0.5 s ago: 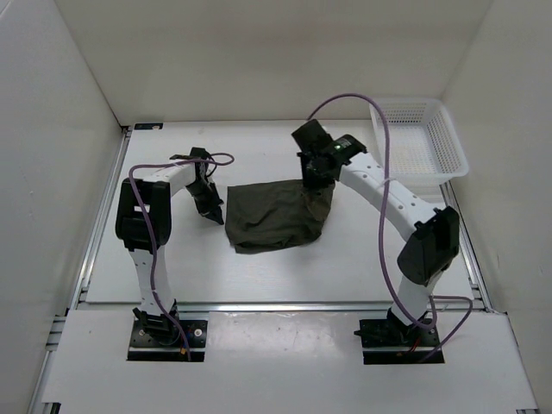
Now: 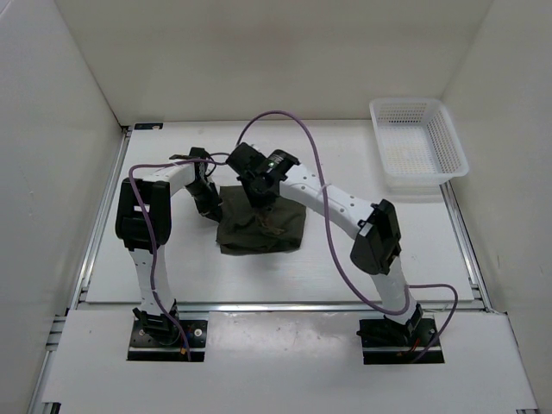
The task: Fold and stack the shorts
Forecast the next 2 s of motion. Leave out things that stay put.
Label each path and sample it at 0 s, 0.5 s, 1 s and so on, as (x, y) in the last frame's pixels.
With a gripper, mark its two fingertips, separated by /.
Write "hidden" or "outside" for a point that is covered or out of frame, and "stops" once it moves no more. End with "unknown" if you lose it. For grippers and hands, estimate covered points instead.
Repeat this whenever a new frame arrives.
robot's left gripper: (223, 222)/(223, 222) (216, 224)/(223, 220) (207, 193)/(207, 193) (225, 211)/(225, 211) (200, 172)/(226, 163)
robot's right gripper: (261, 205)/(262, 204) (232, 214)/(242, 209) (283, 201)/(285, 201) (285, 222)/(285, 222) (305, 173)/(336, 175)

